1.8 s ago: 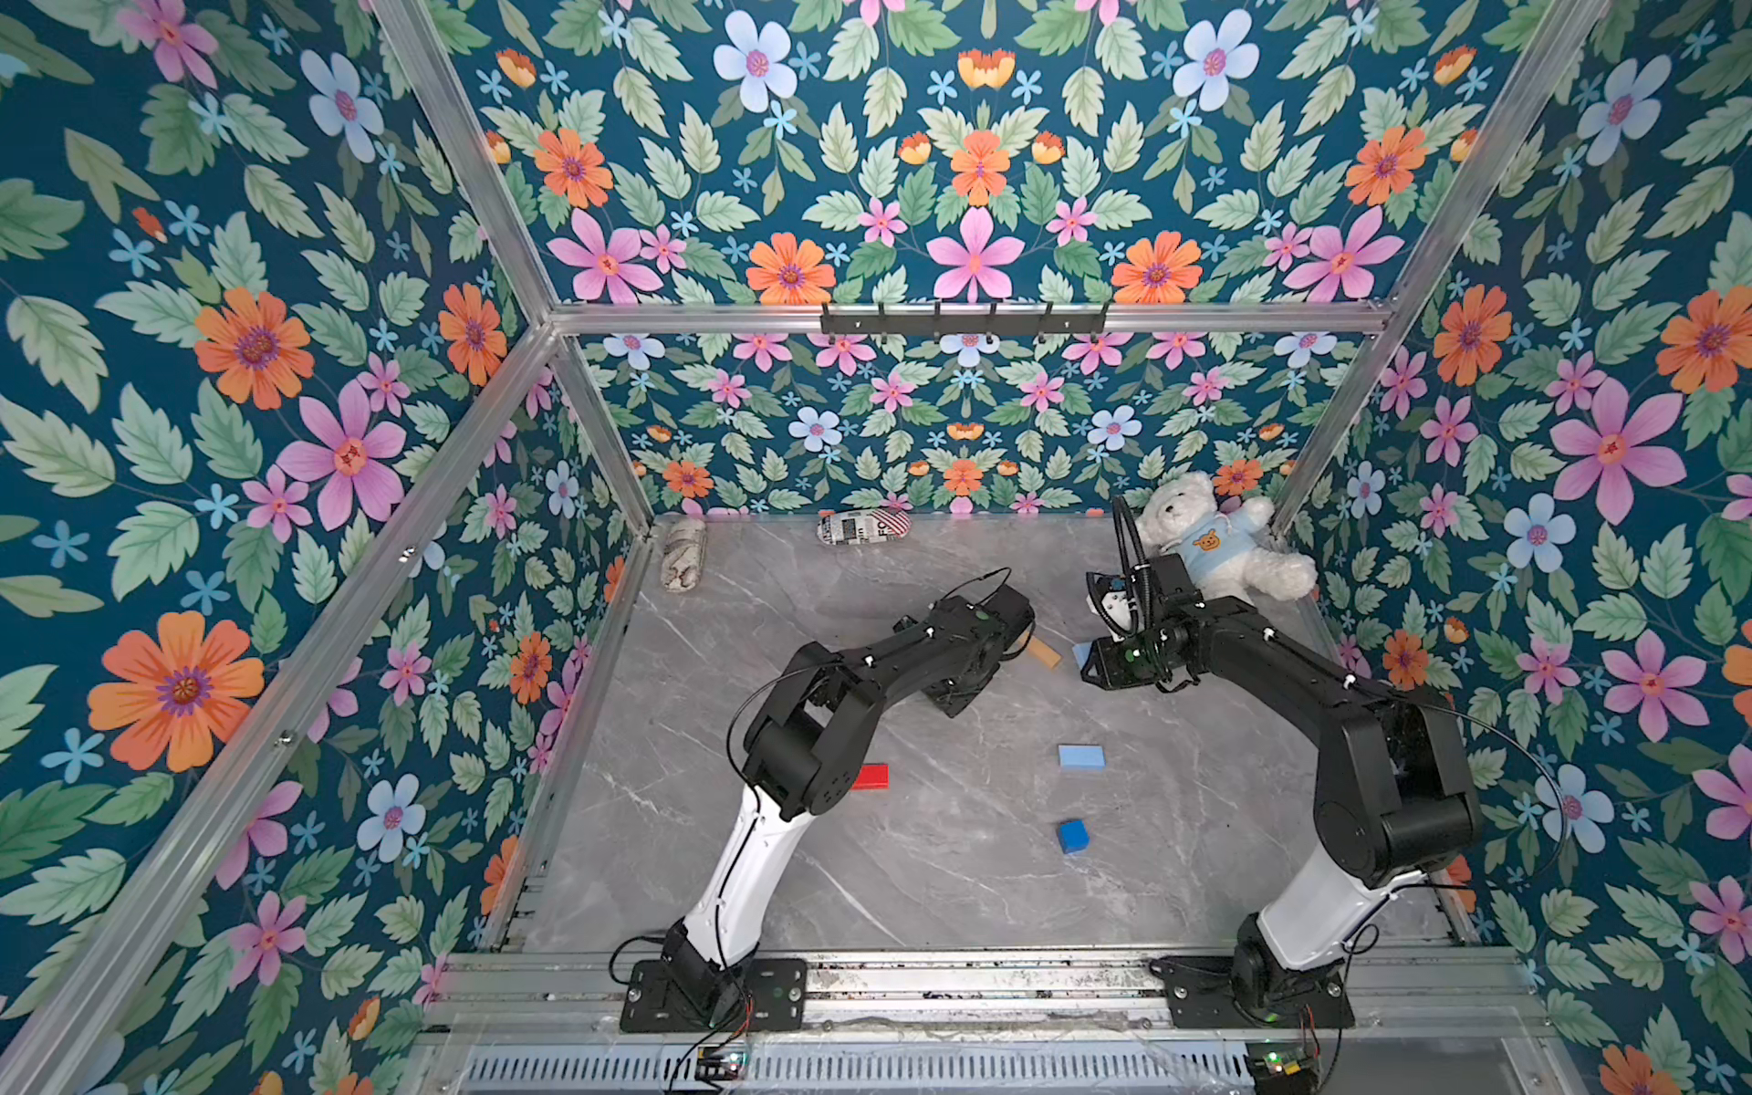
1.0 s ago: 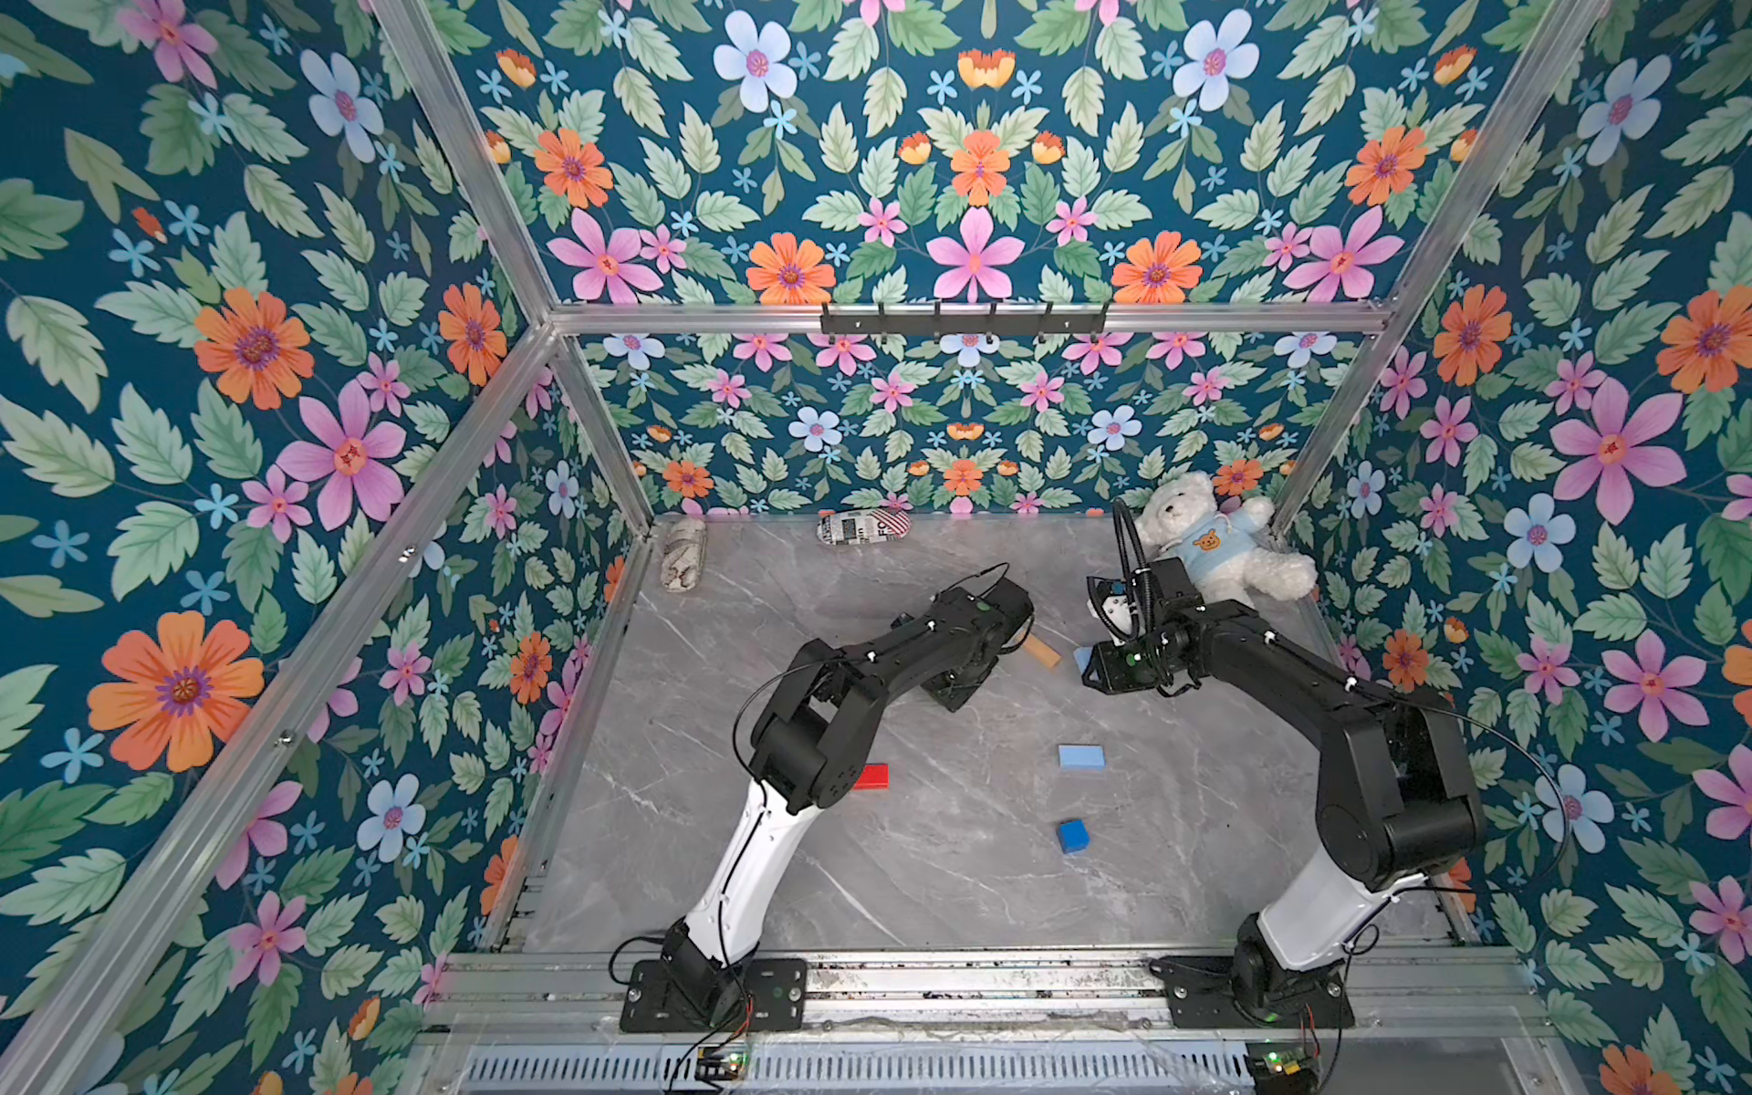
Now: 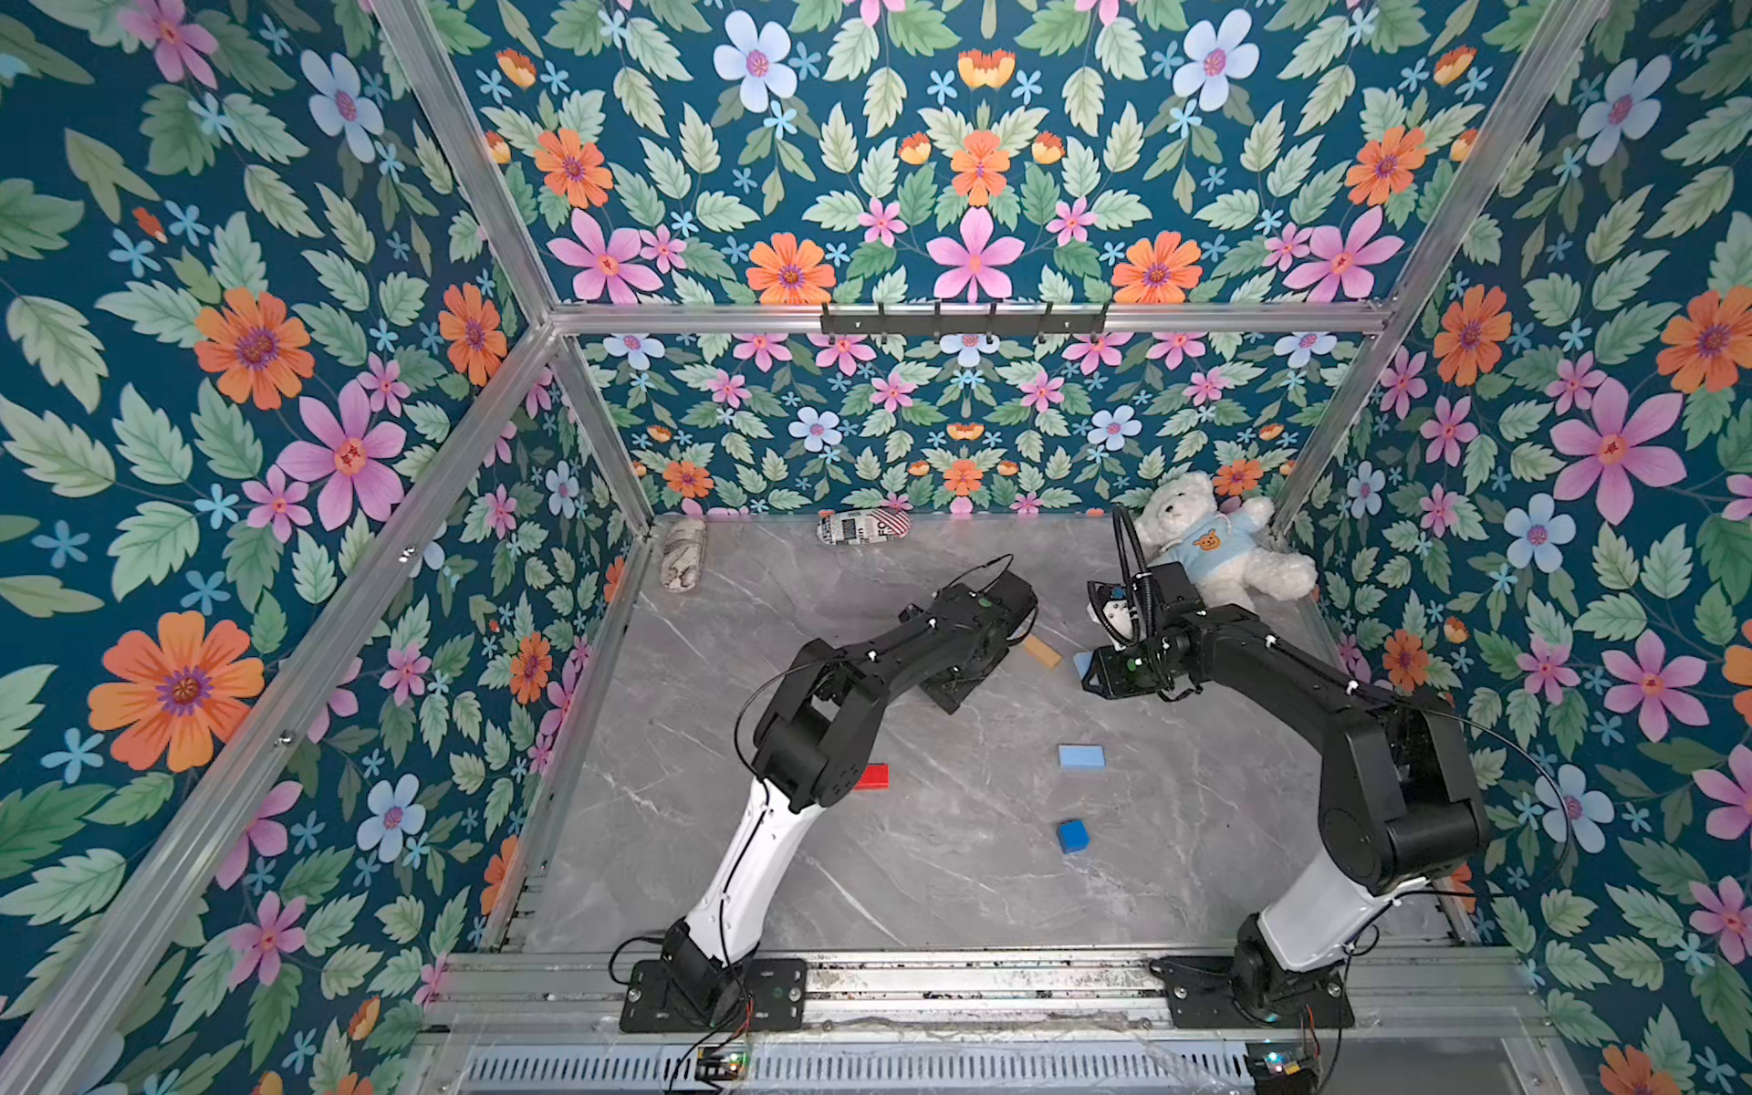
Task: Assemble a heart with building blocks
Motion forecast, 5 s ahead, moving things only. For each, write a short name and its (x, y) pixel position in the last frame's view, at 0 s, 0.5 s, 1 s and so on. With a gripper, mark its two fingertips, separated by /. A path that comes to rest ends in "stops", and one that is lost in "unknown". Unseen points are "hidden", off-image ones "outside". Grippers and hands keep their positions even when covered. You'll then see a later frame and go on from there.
left gripper: (931, 695)/(953, 671) (914, 683)/(936, 661) (884, 682)/(908, 663) (858, 680)/(883, 665) (846, 679)/(871, 665) stops
right gripper: (1084, 679)/(1095, 652) (1082, 655)/(1093, 630) (1059, 682)/(1052, 662) (1040, 701)/(1021, 684) (1038, 695)/(1018, 678) (1038, 691)/(1018, 674) (1039, 689)/(1020, 672) (1040, 686)/(1021, 670) (1040, 684)/(1021, 668) (1043, 689)/(1017, 668) (1060, 703)/(1019, 672)

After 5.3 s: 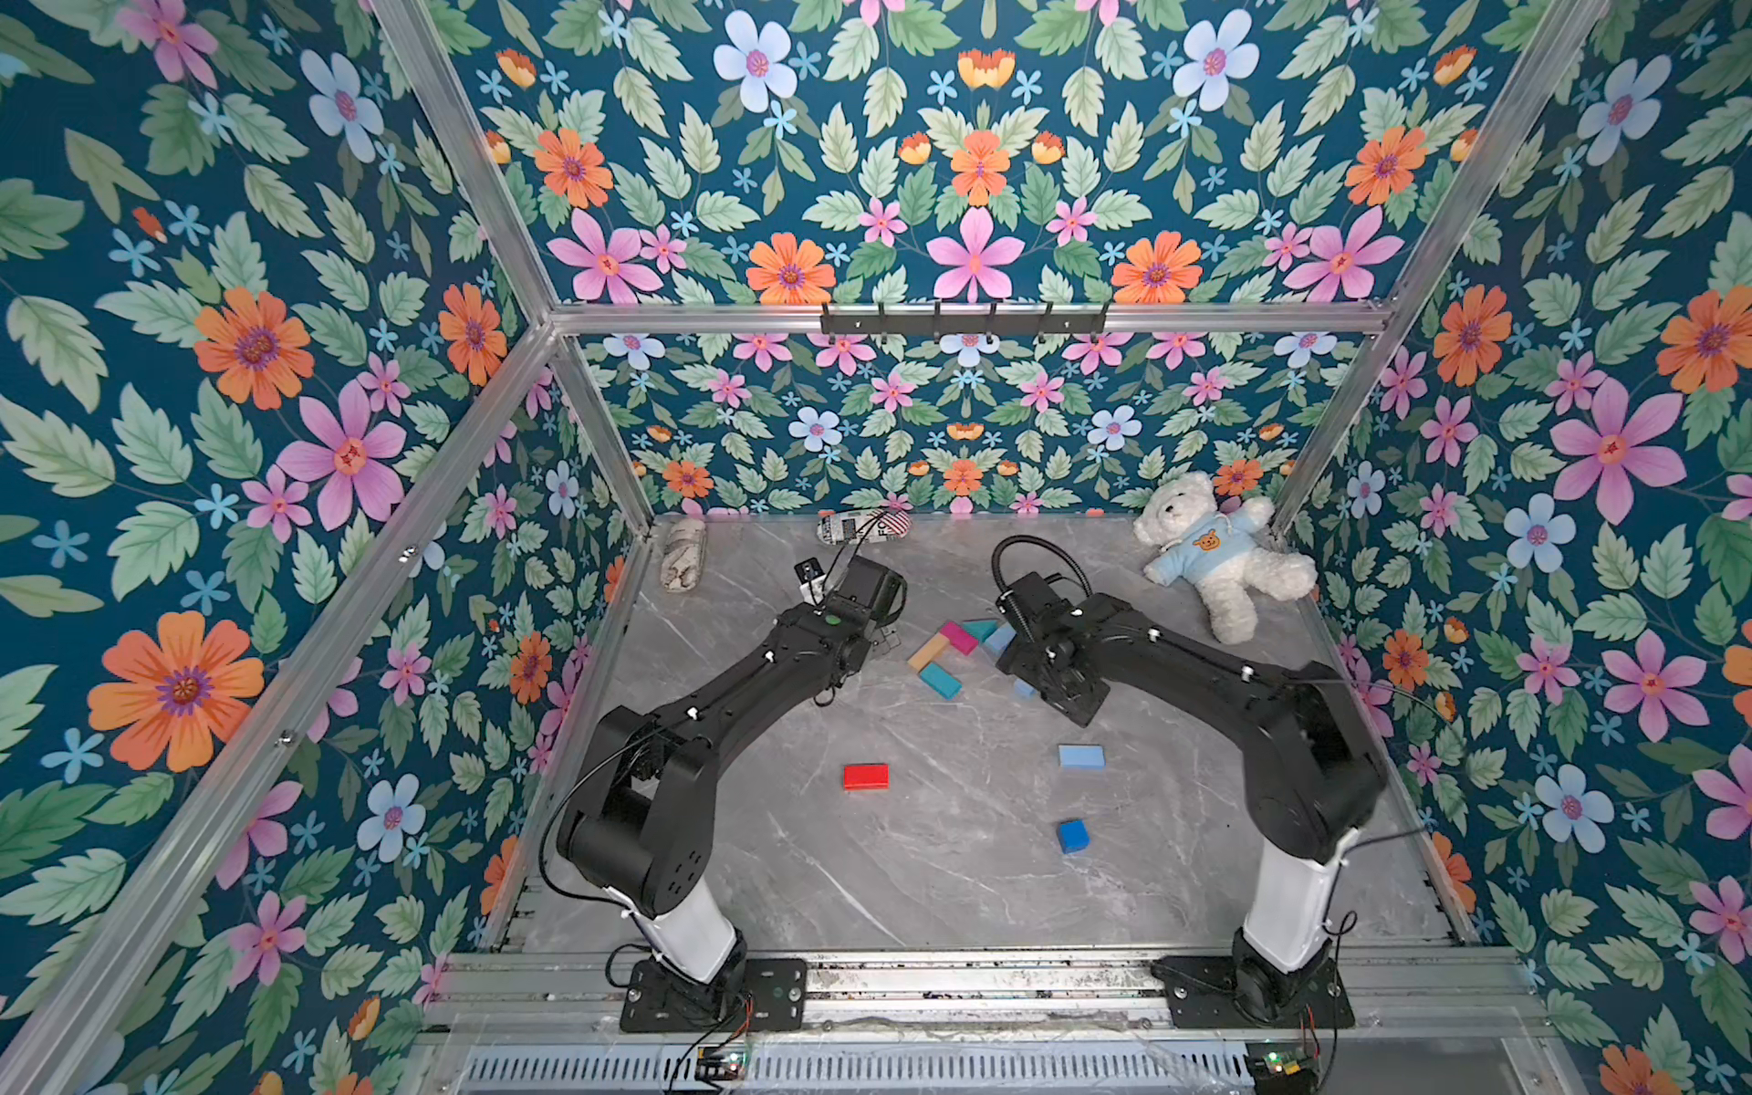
light blue rectangular block: (1081, 756) (1081, 756) (1081, 756) (1081, 756) (1081, 751) (1081, 739) (1083, 719) (1084, 709) stops
left gripper: (829, 684)/(854, 673) (834, 769)/(852, 746) (846, 797)/(860, 765) (855, 800)/(865, 766) (865, 785)/(871, 761) (879, 770)/(887, 747) (926, 756)/(938, 736) (967, 740)/(980, 721) (970, 729)/(984, 710) stops
right gripper: (1076, 712)/(1026, 676) (1128, 755)/(1097, 722) (1121, 777)/(1103, 744) (1088, 771)/(1089, 737) (1081, 764)/(1085, 737) (1081, 752)/(1086, 725) (1083, 735)/(1092, 709) stops

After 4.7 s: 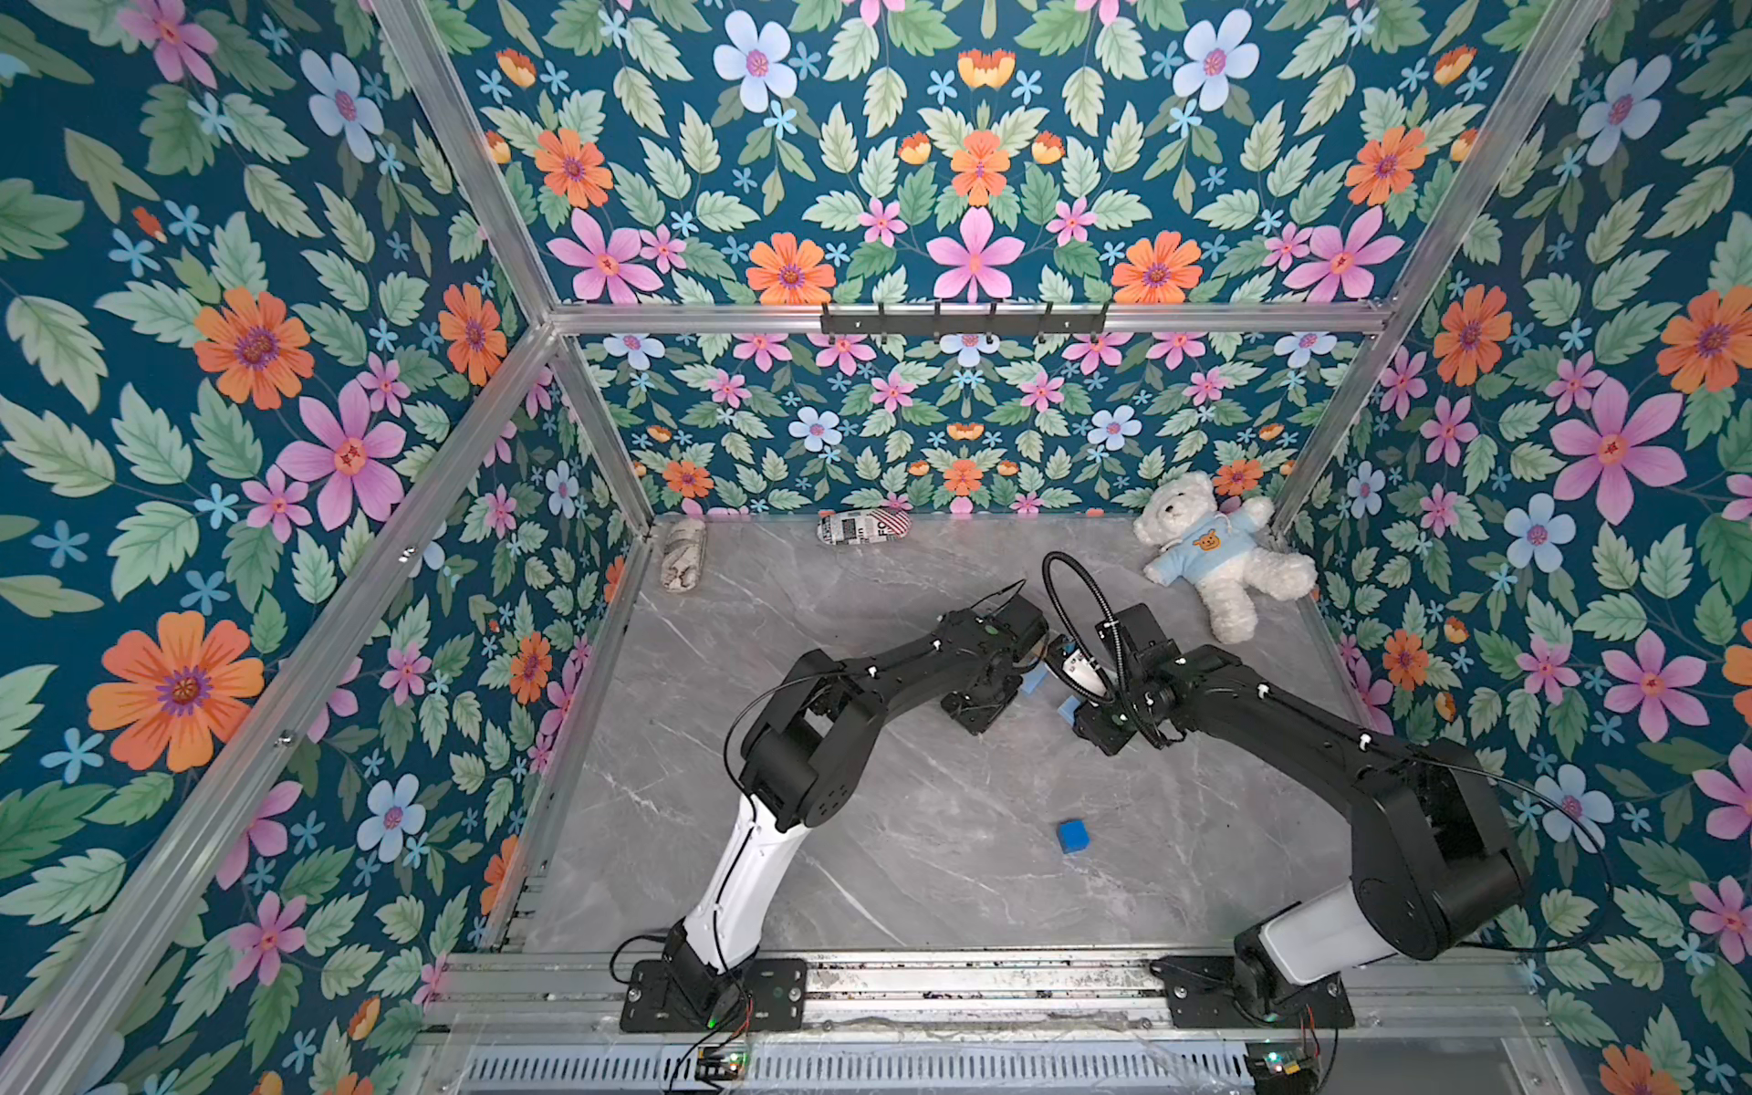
left gripper: (966, 720)/(980, 701) (966, 714)/(980, 695) (963, 718)/(981, 694) (950, 718)/(975, 689) (916, 699)/(942, 675) (860, 691)/(889, 669) (844, 696)/(875, 673) (837, 699)/(870, 675) (832, 702)/(871, 675) stops
right gripper: (1073, 725)/(1084, 701) (1070, 728)/(1081, 701) (1068, 728)/(1079, 701) (1073, 723)/(1082, 696) (1069, 716)/(1069, 691) (1042, 723)/(1029, 705) (1030, 723)/(1012, 708) (1020, 721)/(1001, 707) stops

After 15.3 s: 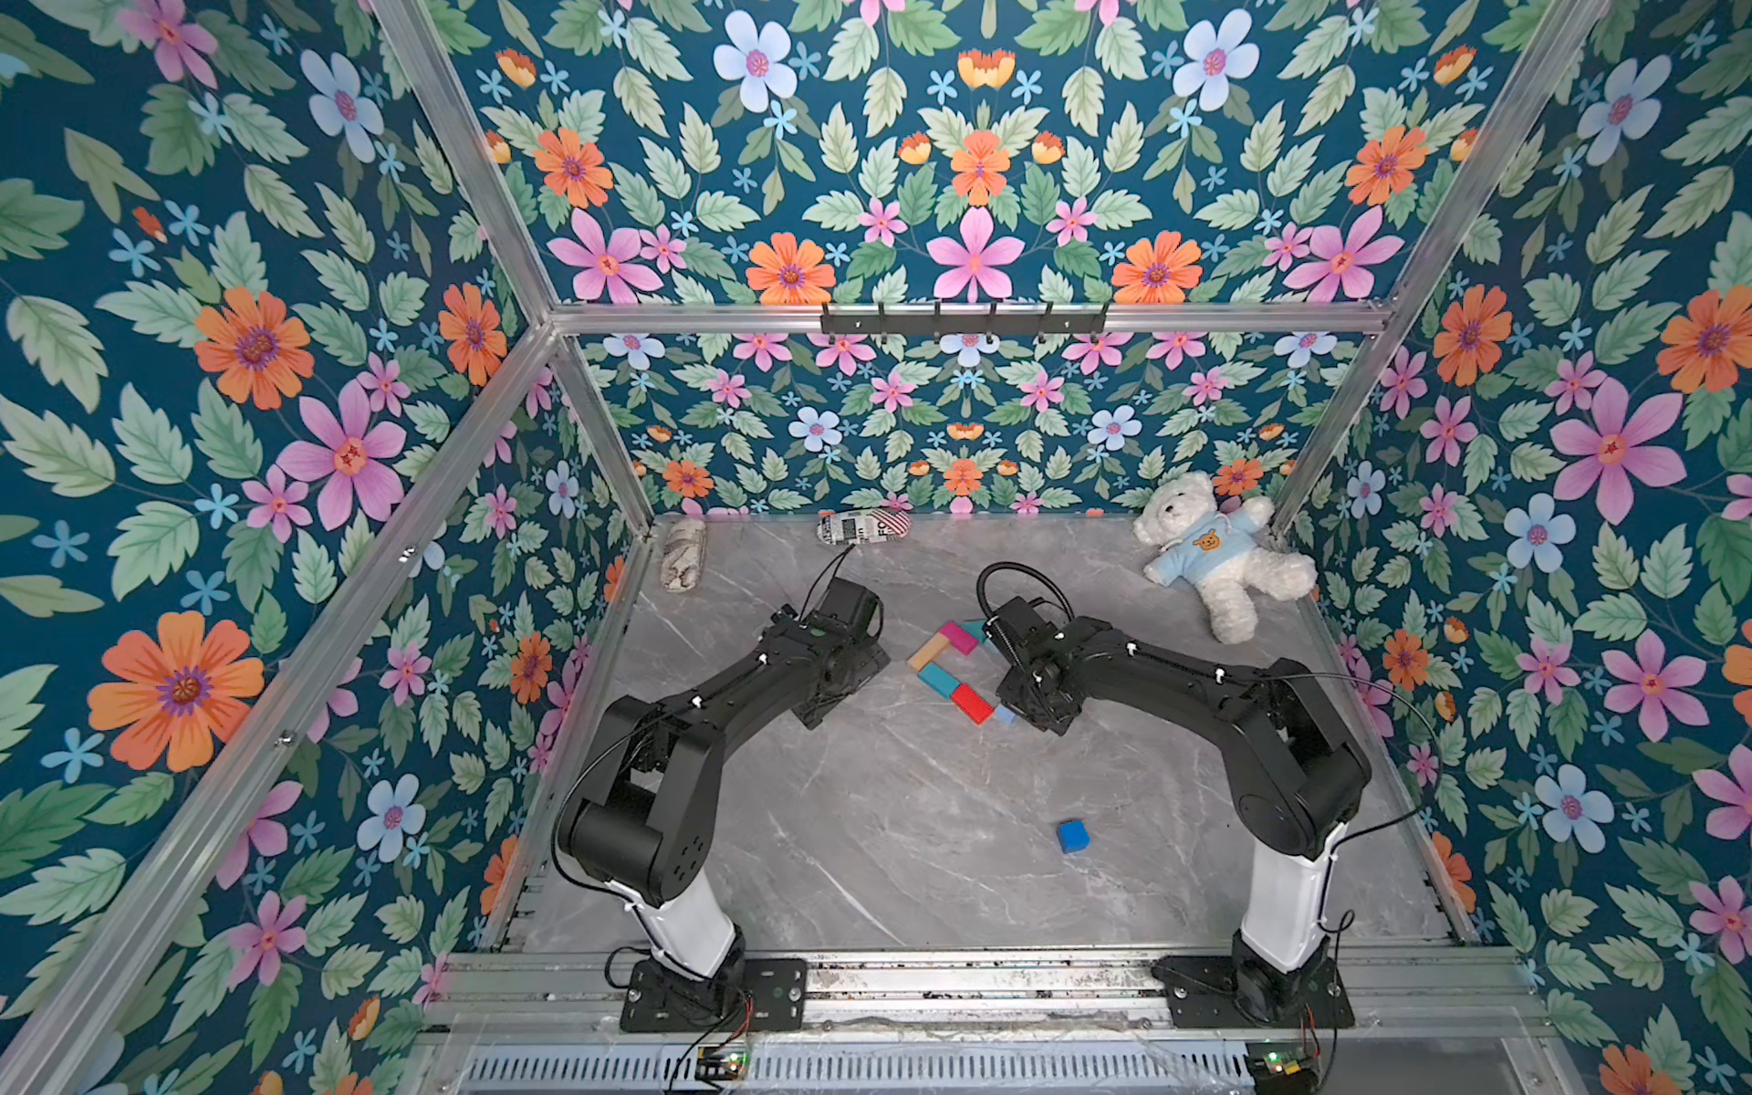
right gripper: (1038, 723)/(1016, 706) (1018, 662)/(999, 649) (1004, 672)/(985, 659) (989, 681)/(970, 670) (981, 682)/(961, 671) (983, 659)/(963, 648) (1034, 746)/(1030, 714) (1064, 814)/(1064, 772) (1070, 837)/(1068, 796) (1068, 845)/(1063, 804) (1068, 846)/(1062, 810)

